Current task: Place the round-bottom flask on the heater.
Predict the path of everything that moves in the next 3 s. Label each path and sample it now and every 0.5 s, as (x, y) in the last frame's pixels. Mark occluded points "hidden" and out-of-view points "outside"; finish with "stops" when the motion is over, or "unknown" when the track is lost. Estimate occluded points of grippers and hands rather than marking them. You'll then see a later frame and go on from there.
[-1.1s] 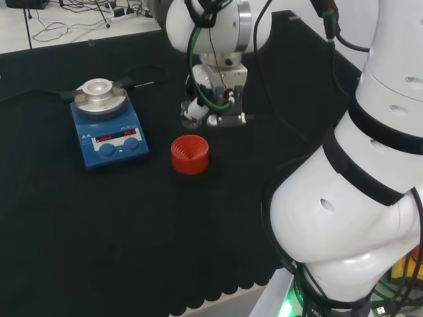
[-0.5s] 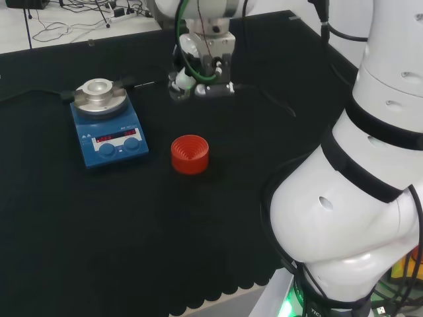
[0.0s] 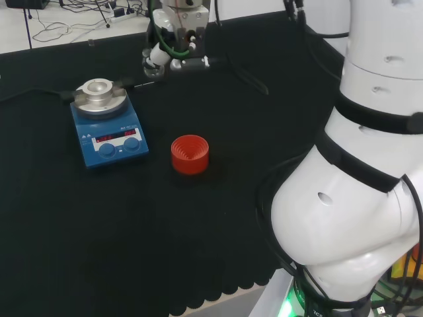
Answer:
round-bottom glass flask: (153, 67) (130, 63) (114, 66) (103, 70) (98, 75) (97, 80) (97, 81)
robot's hand: (153, 59) (130, 57) (114, 59) (102, 64) (97, 69) (97, 73) (96, 73)

